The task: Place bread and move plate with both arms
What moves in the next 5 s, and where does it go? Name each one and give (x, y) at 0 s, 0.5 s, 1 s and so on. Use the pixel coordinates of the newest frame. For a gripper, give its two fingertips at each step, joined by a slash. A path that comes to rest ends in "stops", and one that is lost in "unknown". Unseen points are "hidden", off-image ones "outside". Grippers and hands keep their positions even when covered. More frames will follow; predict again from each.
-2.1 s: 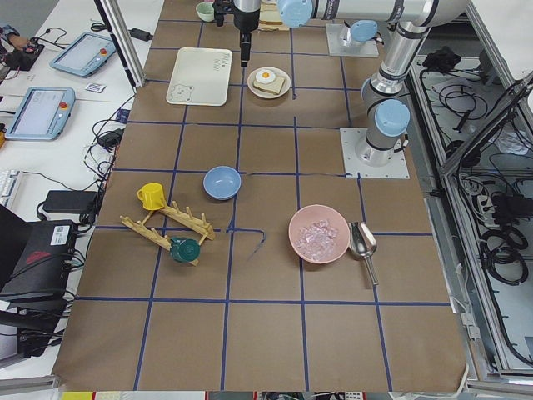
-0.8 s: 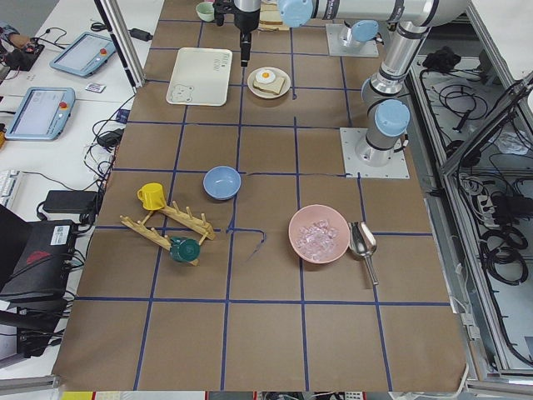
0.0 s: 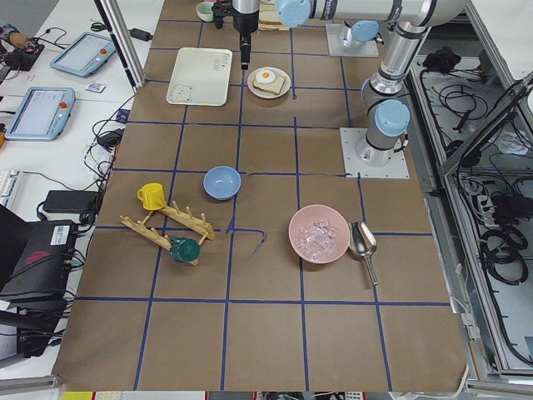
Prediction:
robot's right gripper: outside outside outside outside outside (252, 0)/outside (253, 11)/(259, 1) (255, 17)/(261, 8) (258, 21)/(263, 11) (260, 24)/(265, 15) (262, 23)/(265, 17)

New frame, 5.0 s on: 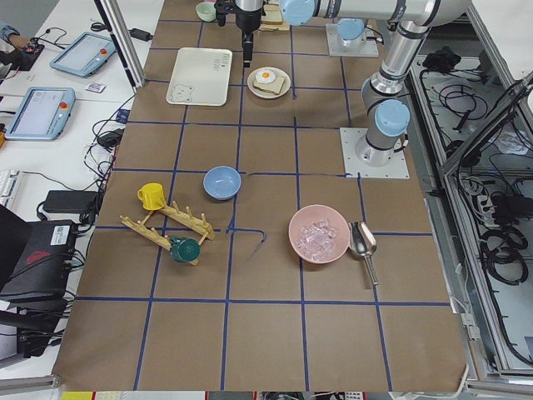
plain bread slice: (271, 17) (271, 15) (272, 13) (270, 11) (264, 7) (265, 25) (267, 40) (270, 52) (272, 64) (271, 71) (269, 76)
robot's right gripper: (261, 23)/(265, 17) (263, 19)/(264, 19) (263, 14)/(264, 14) (260, 4)/(260, 3) outside (253, 16)/(253, 16) (257, 40)/(257, 39) (259, 56)/(260, 56) (262, 62)/(263, 62) (262, 66)/(262, 65) (253, 69)/(260, 64)

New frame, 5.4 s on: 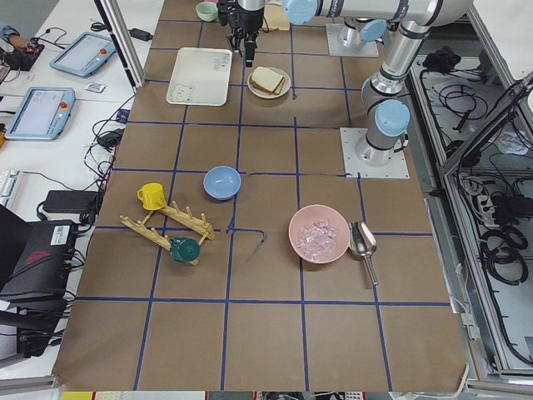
robot's left gripper: (249, 68)/(248, 50) (249, 68)/(248, 50) (249, 68)/(249, 50) (250, 68)/(249, 51) (249, 74)/(248, 57) (256, 86)/(257, 70) (276, 98)/(272, 83) (281, 101)/(276, 88) (278, 104)/(273, 92) (276, 102)/(274, 98) (275, 100)/(275, 100)
robot's right gripper: (244, 61)/(257, 53) (237, 27)/(249, 19) (248, 7)/outside outside outside outside stops

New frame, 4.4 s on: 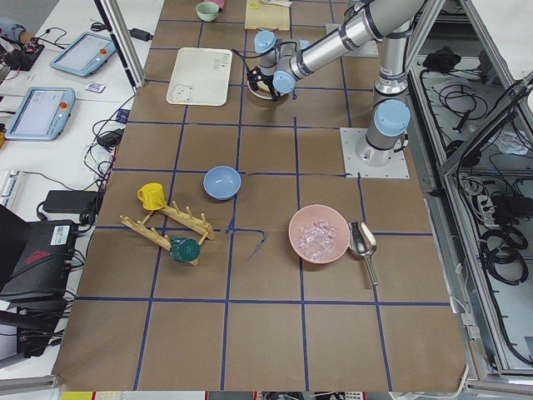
plain bread slice: (266, 81) (265, 80) (261, 79) (252, 77) (233, 69) (214, 62) (206, 67) (197, 72) stops
round cream plate: (268, 83) (267, 83) (264, 83) (255, 80) (236, 73) (217, 65) (209, 70) (202, 75) stops
bread slice with fried egg: (267, 83) (266, 83) (263, 82) (254, 79) (236, 72) (216, 64) (209, 69) (201, 75) stops
robot's left gripper: (276, 102)/(274, 97) (276, 101)/(275, 99) (272, 98)/(272, 97) (262, 93)/(262, 92) (252, 89)/(251, 88) (228, 82)/(228, 81) (212, 85)/(212, 84) (208, 89)/(208, 88) (209, 91)/(209, 89) (209, 91)/(206, 80) (216, 80)/(211, 61)

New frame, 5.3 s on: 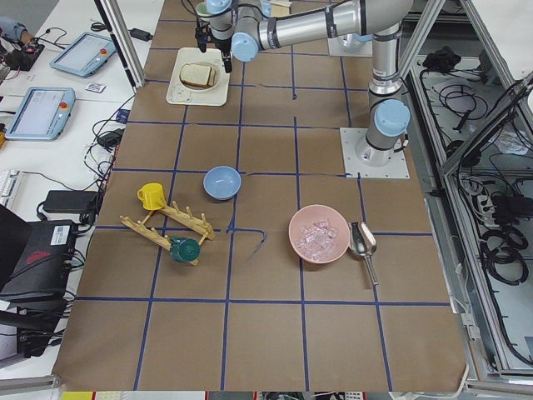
robot's left gripper: (227, 73)/(223, 54) (250, 67)/(248, 49) (252, 60)/(252, 42) (247, 56)/(250, 39) stops

